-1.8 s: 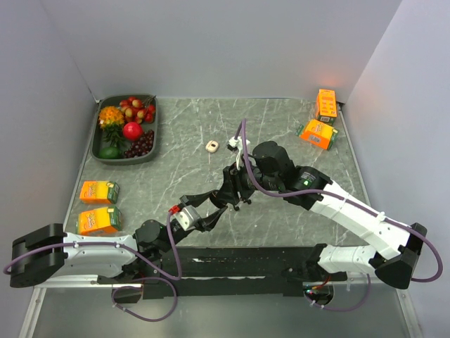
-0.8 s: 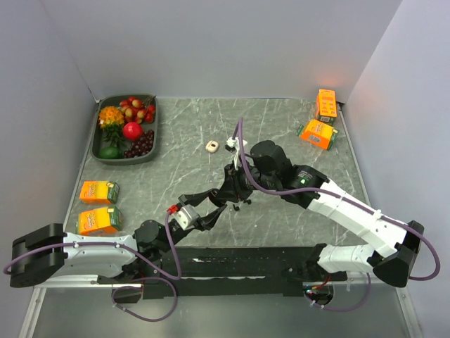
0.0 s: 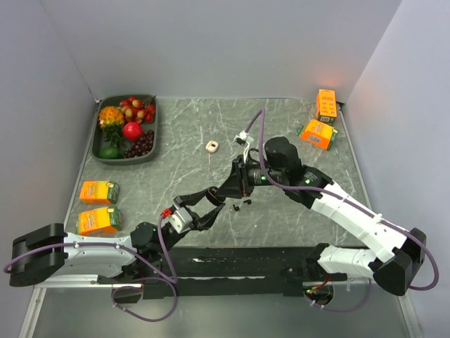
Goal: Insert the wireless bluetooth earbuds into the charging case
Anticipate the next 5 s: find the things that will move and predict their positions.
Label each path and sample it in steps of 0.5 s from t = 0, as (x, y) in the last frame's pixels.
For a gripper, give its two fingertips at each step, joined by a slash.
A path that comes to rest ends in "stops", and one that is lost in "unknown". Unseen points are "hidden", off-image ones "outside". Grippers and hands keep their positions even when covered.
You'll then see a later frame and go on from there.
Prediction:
robot's left gripper: (213, 189)/(224, 202) (212, 189)/(223, 203) (208, 188)/(219, 200) (208, 188)/(219, 200) (208, 188)/(219, 200) (206, 186)/(218, 198) (206, 192)/(217, 205) (205, 192)/(216, 204) (206, 193)/(218, 206) (210, 192)/(222, 204) (212, 192)/(223, 204)
robot's right gripper: (216, 193)/(218, 191) (216, 193)/(218, 191) (219, 190)/(223, 186) (221, 189)/(224, 185) (217, 190)/(220, 187) (225, 182)/(231, 176) (247, 197)/(255, 195) (241, 191)/(257, 187) (225, 181)/(238, 175) (216, 190)/(225, 184) (215, 192)/(221, 188)

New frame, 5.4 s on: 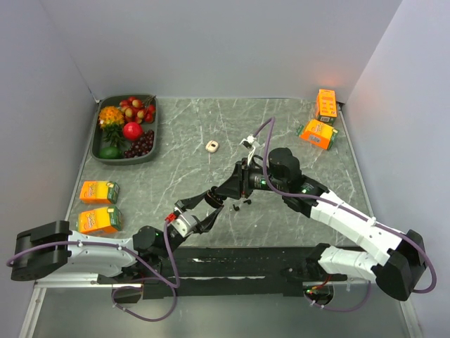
black charging case: (214, 198) (214, 198) (216, 196) (220, 197) (224, 211) (228, 223) (226, 225) (226, 225) (226, 225) (226, 224) (224, 219)
robot's left gripper: (212, 192)/(223, 205) (212, 192)/(224, 205) (206, 186)/(226, 206) (201, 187)/(219, 207) (214, 204)/(225, 229) (223, 210)/(230, 232) (228, 215)/(231, 239) (231, 220)/(233, 239) (233, 225)/(234, 235) (233, 227)/(234, 234) (232, 224)/(233, 231)
robot's right gripper: (215, 191)/(218, 188) (215, 191)/(217, 190) (218, 190)/(218, 190) (224, 182)/(224, 181) (227, 195)/(227, 193) (224, 214)/(224, 212) (223, 216)/(223, 214) (222, 216)/(222, 214) (222, 217)/(222, 215) (222, 217)/(222, 215) (221, 224)/(222, 196)

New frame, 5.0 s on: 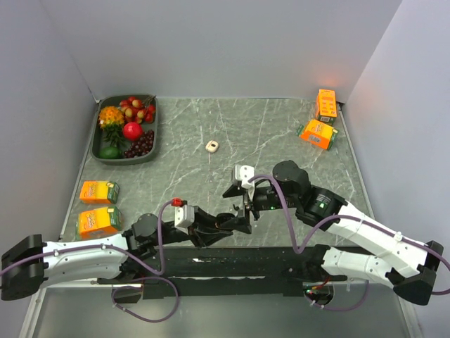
black charging case: (225, 221) (215, 203) (205, 201) (194, 198) (197, 200) (198, 201) (199, 201) (200, 201) (201, 201) (203, 201) (205, 203)
black earbud: hidden (247, 202) (247, 202) (247, 202) (247, 202) (247, 202) (247, 202) (249, 198) (252, 187) (251, 180) (242, 183)
robot's left gripper: (232, 225)/(233, 232) (221, 205)/(225, 211) (212, 200)/(216, 205) (202, 196)/(206, 202) (205, 198)/(209, 204) (206, 199)/(210, 205) (207, 200)/(211, 205) (207, 200)/(211, 205) (208, 200)/(212, 205) stops
robot's right gripper: (221, 225)/(222, 197) (244, 162)/(265, 151) (254, 197)/(262, 196) (247, 201)/(258, 200) (247, 198)/(256, 198) (246, 200)/(255, 199) (248, 200)/(252, 199) (249, 199)/(252, 199) (254, 182)/(257, 181) (254, 177)/(257, 177) (246, 179)/(249, 178)

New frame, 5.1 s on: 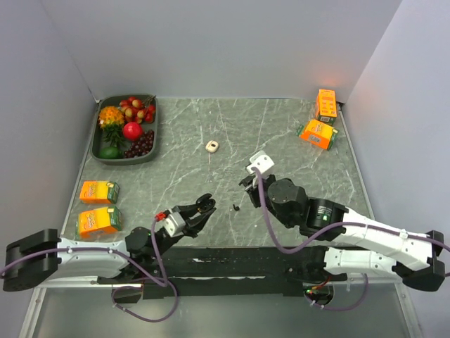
black charging case: (205, 203) (212, 203) (216, 201) (218, 198) (220, 197) stops
robot's left gripper: (211, 202)/(216, 207) (216, 205)/(220, 210) (221, 201)/(224, 207) (224, 199)/(228, 204) (225, 199)/(228, 204) stops
robot's right gripper: (244, 180)/(247, 178) (231, 188)/(233, 185) (219, 198)/(221, 195) (218, 196)/(220, 193) (216, 197)/(218, 194) (216, 197)/(218, 194) (217, 196)/(219, 193) (217, 197)/(219, 194) (217, 199)/(219, 196) stops

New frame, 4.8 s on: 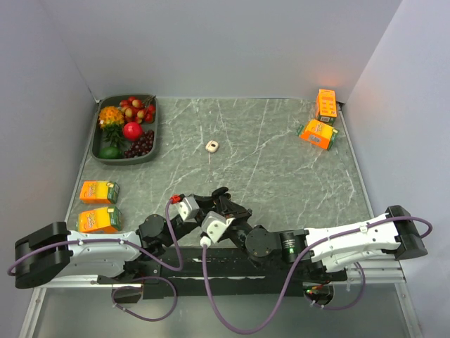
black charging case: (221, 194) (221, 193) (219, 192) (219, 192) (219, 192) (218, 191) (218, 191) (215, 190) (212, 189) (195, 190) (194, 193)
robot's left gripper: (227, 196)/(231, 202) (226, 195)/(230, 200) (226, 194)/(230, 199) (226, 194)/(229, 199) (225, 193)/(229, 199) (225, 193)/(229, 198) (225, 193)/(228, 198) (223, 192)/(227, 197) (220, 190)/(224, 195) (201, 191)/(206, 195) (200, 195)/(204, 198)
robot's right gripper: (217, 200)/(219, 197) (212, 206)/(216, 200) (213, 206)/(221, 193) (230, 183)/(232, 182) (217, 203)/(217, 203) (215, 202)/(215, 202) (215, 198)/(215, 198) (219, 192)/(219, 192) (236, 181)/(243, 174) (237, 207)/(247, 201) (235, 211)/(245, 205)

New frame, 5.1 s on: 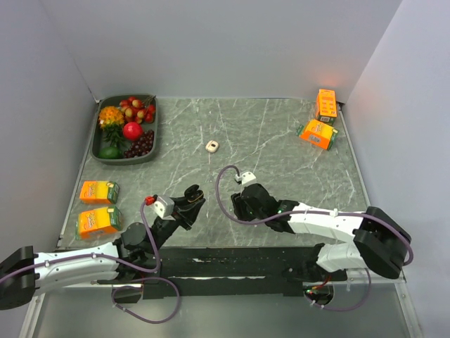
robot's right gripper: (235, 211)/(245, 206) (235, 211)/(244, 207) (234, 210)/(242, 206) (235, 207)/(240, 205) (236, 205)/(239, 204) (232, 190)/(235, 189) (241, 196)/(243, 194) (240, 199)/(243, 198) (237, 192)/(243, 188) (239, 199)/(245, 196) (235, 207)/(249, 202)

